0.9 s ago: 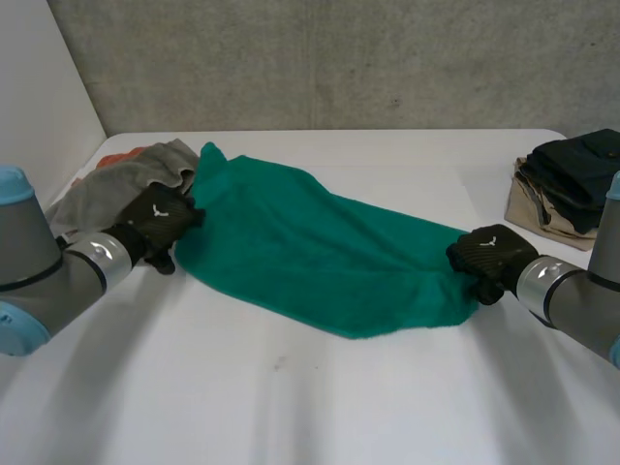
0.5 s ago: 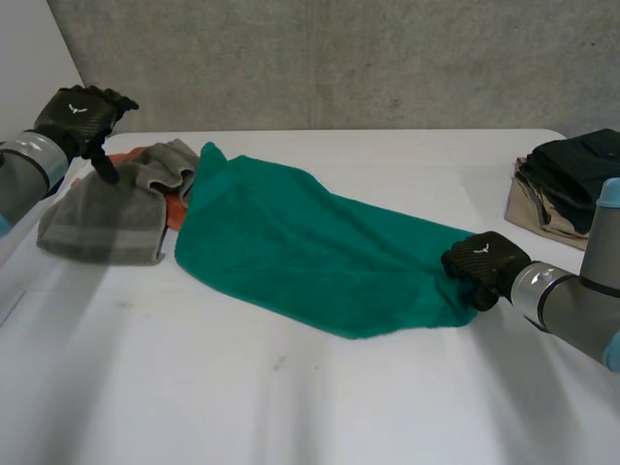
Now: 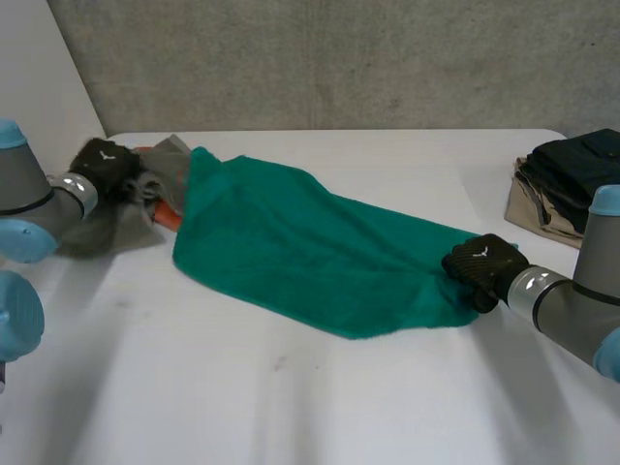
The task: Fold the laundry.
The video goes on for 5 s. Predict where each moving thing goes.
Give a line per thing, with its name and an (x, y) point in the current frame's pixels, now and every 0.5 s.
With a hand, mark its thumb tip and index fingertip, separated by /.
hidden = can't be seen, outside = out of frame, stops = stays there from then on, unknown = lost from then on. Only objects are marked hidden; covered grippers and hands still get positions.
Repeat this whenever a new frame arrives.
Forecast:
green towel: (314, 247) (305, 246) (306, 238) (315, 233) (329, 238) (330, 242) (330, 244) (329, 250) (330, 259) (325, 247) (301, 235)
grey towel: (114, 200) (103, 200) (90, 196) (83, 196) stops
orange towel: (150, 190) (151, 194) (154, 194) (158, 195) (164, 195) stops
left robot hand: (126, 197)/(141, 176) (95, 162)/(116, 92) (74, 158)/(92, 98) (88, 186)/(108, 133) (141, 252)/(170, 205) (158, 275)/(190, 235) (152, 266)/(182, 233) (132, 236)/(158, 213) (127, 219)/(148, 201) (166, 179)/(182, 157) (161, 159)/(174, 138)
right robot hand: (470, 303)/(449, 274) (470, 301)/(448, 272) (485, 239)/(466, 213) (511, 193)/(494, 170) (529, 197)/(515, 175) (519, 219)/(506, 198) (520, 221)/(506, 200) (527, 211)/(513, 193) (508, 208)/(493, 182) (483, 280)/(458, 217) (499, 271)/(478, 223)

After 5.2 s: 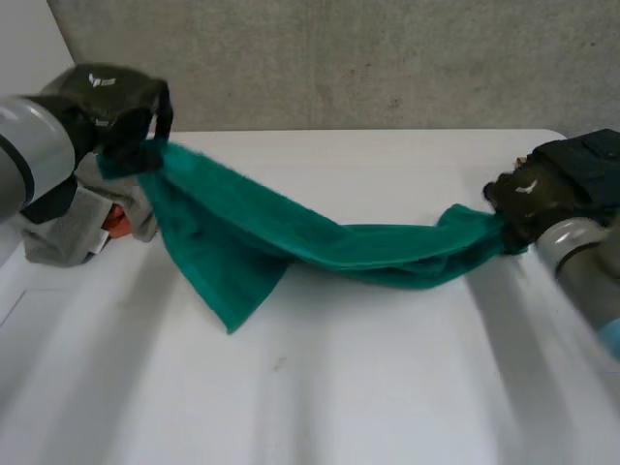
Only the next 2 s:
green towel: (287, 233) (343, 267) (297, 50) (327, 215) (343, 298)
left robot hand: (148, 162)/(161, 141) (155, 220)/(173, 204) outside (163, 238)/(181, 220) (141, 355)/(170, 331)
right robot hand: (509, 243)/(495, 214) (515, 243)/(494, 224) outside (499, 244)/(481, 220) (556, 338)/(524, 316)

